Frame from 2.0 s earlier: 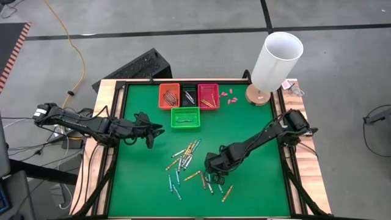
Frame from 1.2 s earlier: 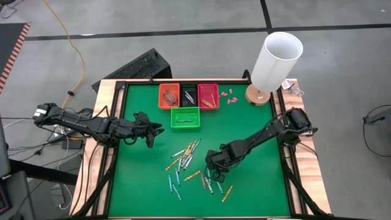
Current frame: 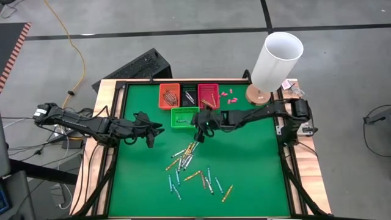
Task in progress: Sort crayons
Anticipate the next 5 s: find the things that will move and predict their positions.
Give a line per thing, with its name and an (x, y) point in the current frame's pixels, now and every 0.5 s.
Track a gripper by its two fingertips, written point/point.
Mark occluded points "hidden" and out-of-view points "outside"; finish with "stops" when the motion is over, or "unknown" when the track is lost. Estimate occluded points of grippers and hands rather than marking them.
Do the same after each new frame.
blue crayon: (189, 123) (187, 116) stops
blue crayon: (196, 145) (196, 145) (196, 145) (196, 145) (196, 145) (195, 145) (192, 144) (192, 144) (188, 137) (186, 124) (185, 114)
white crayon: (178, 153) (178, 153) (178, 153) (178, 153) (178, 153) (177, 153) (162, 154) (152, 156) (145, 158) (143, 158) (141, 158)
yellow crayon: (187, 150) (187, 150) (187, 150) (187, 150) (186, 150) (183, 150) (164, 147) (156, 153) (152, 156) stops
yellow crayon: (192, 147) (192, 147) (192, 147) (192, 147) (190, 147) (187, 147) (162, 140) (155, 147) (151, 149) stops
white crayon: (186, 155) (186, 155) (186, 155) (186, 155) (186, 154) (185, 154) (178, 150) stops
robot's right gripper: (191, 123)/(191, 123) (192, 118)/(193, 117) (194, 128)/(195, 126) (199, 143)/(199, 141) (199, 142)/(198, 139) (200, 143)/(199, 141) (201, 144)/(200, 142) (200, 143)/(200, 143) (195, 136)/(195, 136) (191, 117)/(191, 117) (191, 115)/(191, 113)

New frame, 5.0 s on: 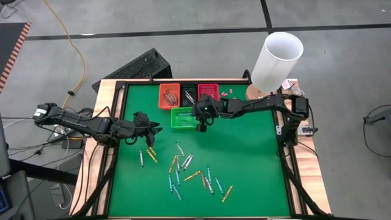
white crayon: (180, 149) (183, 147) (186, 146) (186, 146) (185, 146) (185, 146) (185, 146) (185, 146) (185, 146) (186, 145) (186, 142)
robot's right gripper: (191, 115)/(191, 113) (189, 125)/(189, 122) (182, 141)/(182, 138) (186, 142)/(187, 139) (187, 145)/(188, 143) (184, 145)/(186, 142) (183, 146)/(184, 143) (182, 147)/(185, 140) (183, 147)/(186, 141) (186, 148)/(188, 142) (190, 144)/(190, 144)

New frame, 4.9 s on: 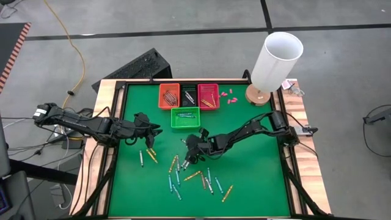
white crayon: (186, 144) (186, 136) (187, 118) (189, 97) (189, 99) stops
white crayon: (188, 163) (188, 163) (188, 163) (188, 163) (188, 163) (188, 163) (188, 163) (188, 163) (191, 163) (196, 165) (202, 167)
robot's right gripper: (189, 144)/(190, 143) (188, 141)/(188, 140) (187, 112)/(187, 112) (191, 96)/(192, 96) (187, 101)/(190, 97) (181, 141)/(180, 135) (181, 159)/(179, 154) (185, 162)/(183, 157) (189, 162)/(186, 158) (191, 161)/(189, 158) (189, 157)/(189, 157)

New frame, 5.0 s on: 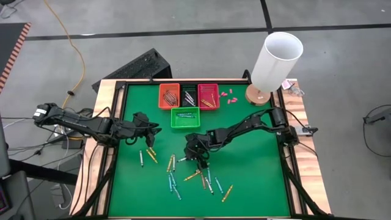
white crayon: (184, 159) (183, 124) (185, 96) (189, 86) (191, 85) (185, 95) (183, 99) stops
robot's right gripper: (189, 157)/(189, 157) (183, 134)/(183, 134) (184, 93)/(184, 93) (191, 85)/(191, 85) (192, 86)/(193, 85) (186, 97)/(187, 94) (190, 151)/(189, 148) (200, 168)/(199, 165) (203, 165)/(202, 162) (202, 166)/(201, 163) (202, 169)/(201, 165)

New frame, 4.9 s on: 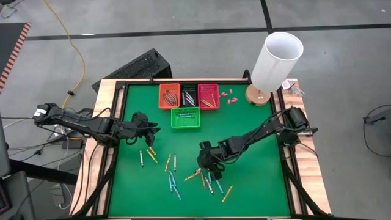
white crayon: (202, 167) (202, 167) (202, 167) (198, 164) (195, 160) (188, 135) (185, 95) (190, 84) (193, 83) (191, 87) (189, 91)
robot's right gripper: (201, 168)/(200, 164) (202, 169)/(201, 165) (203, 170)/(202, 166) (203, 166)/(203, 165) (201, 162)/(201, 161) (187, 139)/(187, 139) (186, 93)/(186, 93) (193, 82)/(193, 82) (195, 83)/(195, 83) (195, 87)/(195, 87) (190, 93)/(190, 93)

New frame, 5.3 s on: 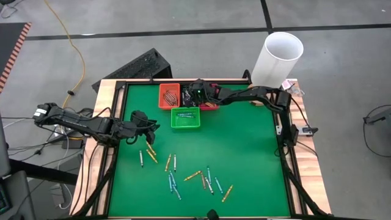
robot's right gripper: (189, 93)/(191, 91) (182, 98)/(184, 95) (186, 154)/(186, 150) (207, 177)/(209, 174) (213, 189)/(215, 185) (212, 190)/(213, 186) (207, 185)/(207, 180) (200, 162)/(199, 158) (197, 166)/(196, 162) (218, 161)/(217, 157) (223, 181)/(225, 176)

